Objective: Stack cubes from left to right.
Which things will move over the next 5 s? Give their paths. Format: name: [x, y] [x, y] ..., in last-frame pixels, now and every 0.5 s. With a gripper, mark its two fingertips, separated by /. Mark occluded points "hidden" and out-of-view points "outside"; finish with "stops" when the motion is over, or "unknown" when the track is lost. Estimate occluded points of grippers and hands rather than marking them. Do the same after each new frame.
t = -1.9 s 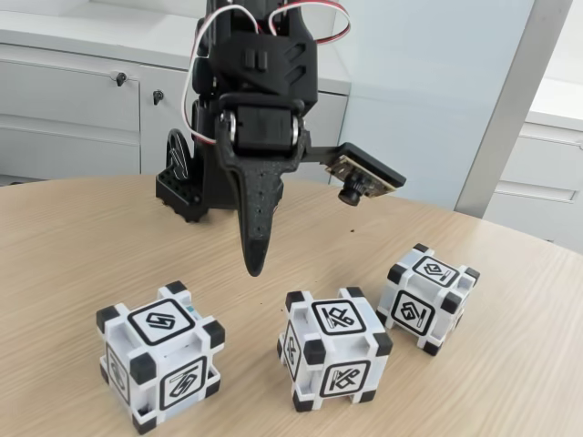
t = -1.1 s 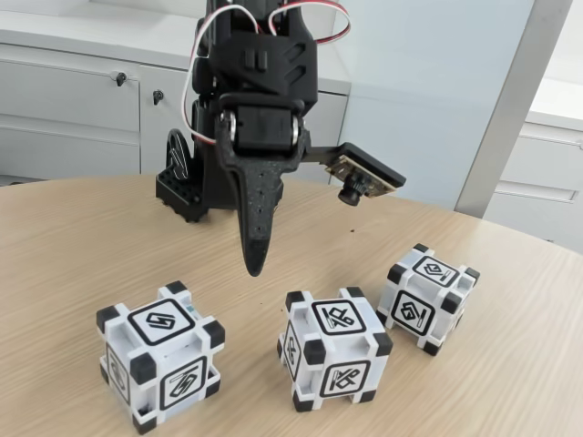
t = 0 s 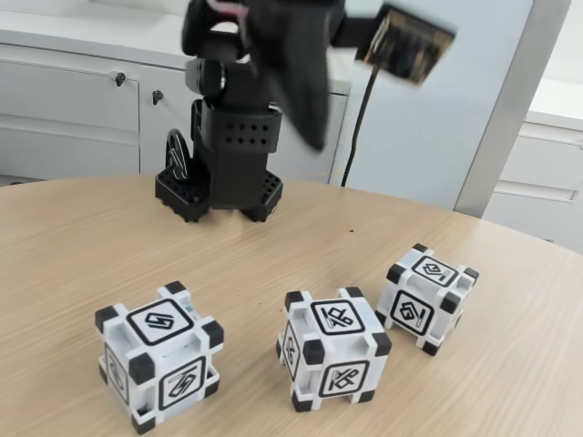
white cube with diamond symbol: [428, 299] [428, 299] [428, 299] [428, 299] [428, 299] [428, 299] [428, 299] [428, 299] [407, 289] [427, 273] [328, 248]
black robot gripper: [316, 146]/[320, 149] [431, 94]/[482, 50] [415, 164]/[495, 159] [395, 228]/[495, 259] [405, 247]/[506, 279] [411, 252]/[514, 284] [401, 246]/[497, 285] [392, 252]/[484, 297] [375, 288]/[441, 323] [394, 266]/[469, 306] [308, 254]/[359, 287]

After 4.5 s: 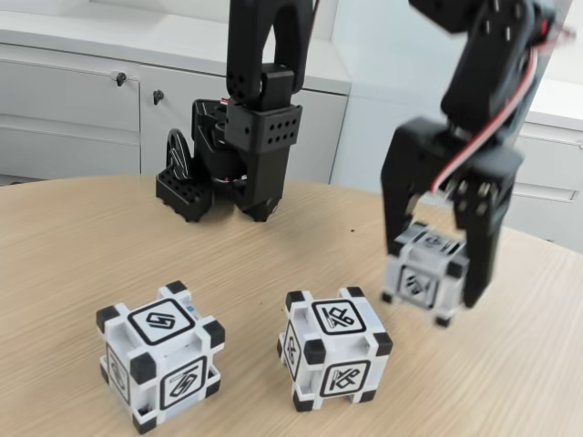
white cube with diamond symbol: [427, 273] [328, 248] [229, 222] [176, 233] [169, 249] [169, 257] [169, 273] [169, 286] stops
black robot gripper: [394, 266]/[469, 306] [308, 254]/[359, 287] [221, 243]/[248, 269] [176, 255]/[185, 282] [170, 267]/[175, 297] [169, 274]/[179, 306] [166, 282]/[185, 324] [164, 287]/[191, 340] [160, 215]/[199, 234] [208, 171]/[273, 173] [260, 213]/[329, 239]

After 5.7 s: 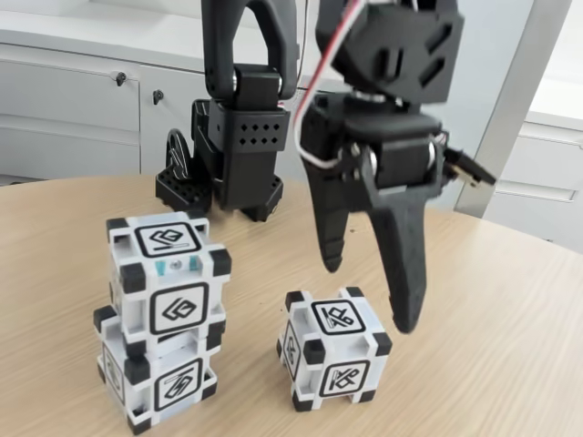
white cube with crossed symbol: [333, 348] [331, 345] [328, 342] [323, 325] [323, 301] [384, 118] [262, 44] [176, 91] [132, 117] [124, 118] [148, 134]
black robot gripper: [332, 270]/[406, 331] [320, 301]/[377, 362] [308, 331]/[348, 393] [307, 321]/[340, 375] [307, 299]/[342, 346] [355, 123]/[414, 139] [250, 44]/[266, 29] [181, 105]/[165, 114] [142, 139]/[118, 158] [134, 141]/[110, 159] [156, 157]/[137, 176]

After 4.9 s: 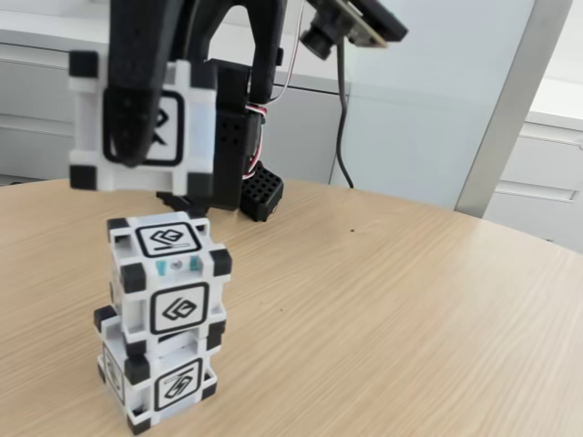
white cube with crossed symbol: [143, 124] [169, 177] [170, 193] stops
black robot gripper: [152, 147]/[130, 166] [170, 193]/[164, 218] [170, 194]/[169, 223] [177, 157]/[170, 177] [211, 84]/[205, 84] [291, 51]/[295, 48] [355, 42]/[363, 46] outside [337, 127]/[344, 130] [313, 270]/[319, 272] [276, 278]/[280, 281]

